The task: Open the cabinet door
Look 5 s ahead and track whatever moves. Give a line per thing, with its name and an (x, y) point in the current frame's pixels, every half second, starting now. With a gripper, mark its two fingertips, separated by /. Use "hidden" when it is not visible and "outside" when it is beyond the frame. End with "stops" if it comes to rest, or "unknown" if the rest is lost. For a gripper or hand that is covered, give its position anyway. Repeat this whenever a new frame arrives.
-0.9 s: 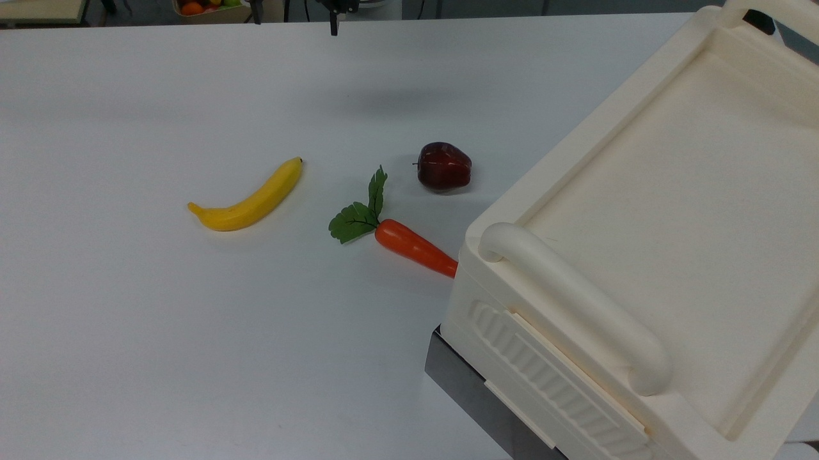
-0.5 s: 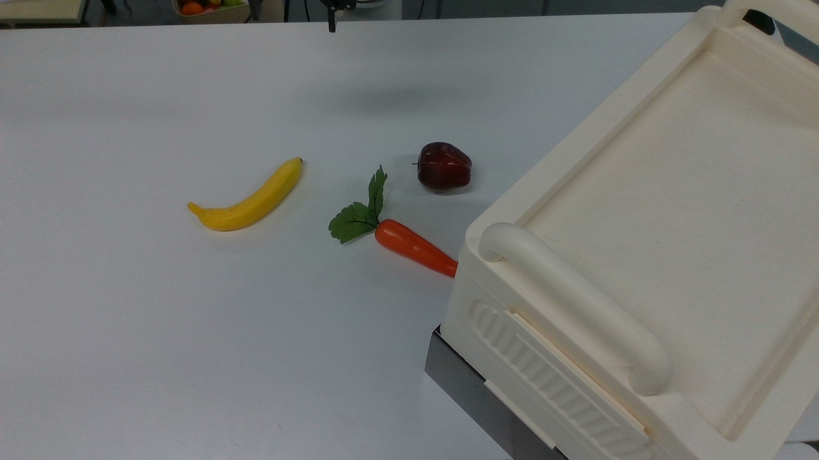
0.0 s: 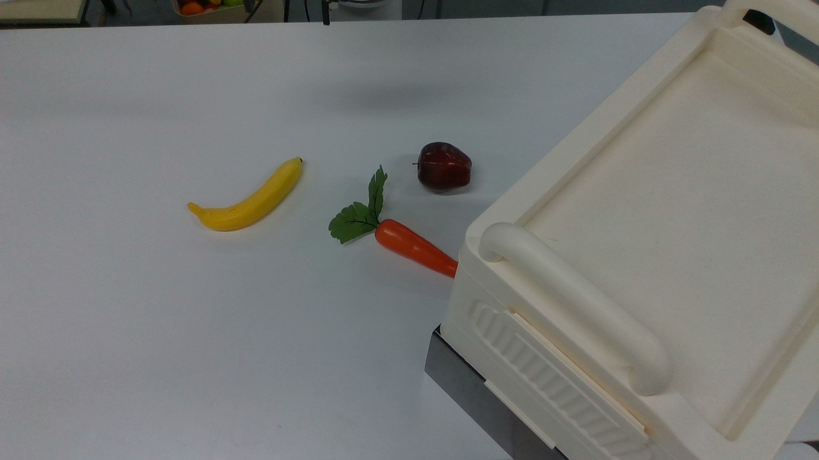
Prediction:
gripper: (256, 10)/(327, 21) (307, 9)/(380, 3) (410, 33)/(486, 11) (503, 89)/(569, 57) (572, 112)/(628, 77) (600, 127)/(629, 107) (610, 122)/(623, 113) (612, 117)/(621, 112) (601, 110)/(610, 105) (577, 99)/(590, 91) (525, 76)/(573, 51)

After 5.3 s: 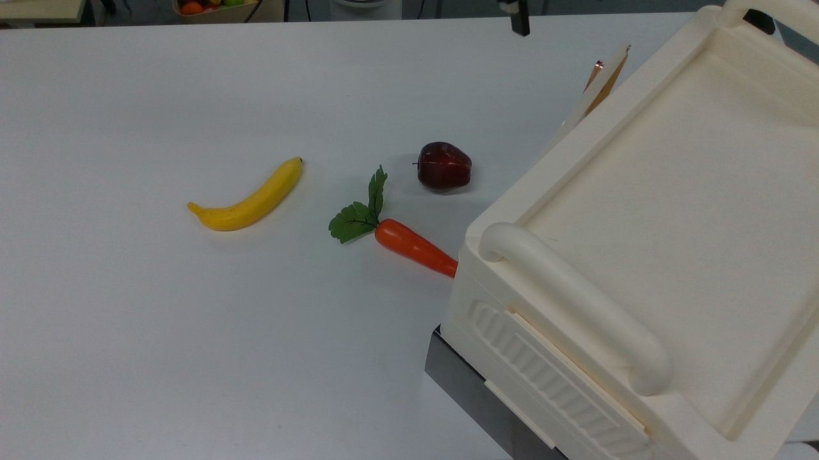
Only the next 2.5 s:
cream cabinet door with copper handle: (549, 164) (545, 161) (542, 159) (523, 154) (478, 149) (418, 164)
gripper: (526, 37)/(595, 5) (597, 11)/outside (632, 54)/(702, 16) (606, 71)/(673, 36) (519, 65)/(593, 40) (412, 66)/(492, 53)

